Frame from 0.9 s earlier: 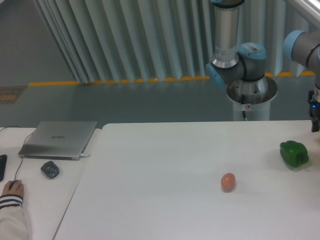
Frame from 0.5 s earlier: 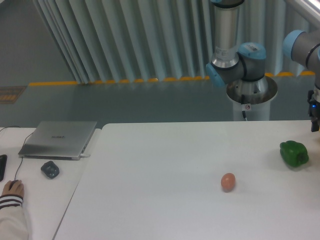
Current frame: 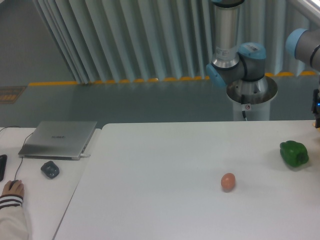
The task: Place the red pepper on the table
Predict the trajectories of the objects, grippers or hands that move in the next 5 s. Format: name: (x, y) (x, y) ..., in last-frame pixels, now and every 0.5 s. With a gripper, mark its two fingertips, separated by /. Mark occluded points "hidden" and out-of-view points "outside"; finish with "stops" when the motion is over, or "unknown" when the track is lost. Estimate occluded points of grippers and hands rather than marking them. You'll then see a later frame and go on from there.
gripper: outside/(319, 128) outside outside outside outside outside outside outside outside outside (317, 150)/(302, 144)

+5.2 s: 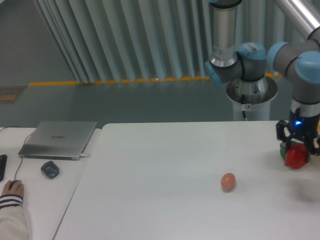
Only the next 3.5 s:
red bell pepper: (296, 155) (275, 176) (266, 184) (263, 189) (264, 191) stops
gripper: (307, 158)/(292, 152) (283, 179)/(269, 173) (275, 186)/(260, 181) (271, 191)/(256, 185) (276, 192)/(251, 183) (278, 188)/(252, 179) (289, 177)/(263, 164) (305, 169)/(287, 149)

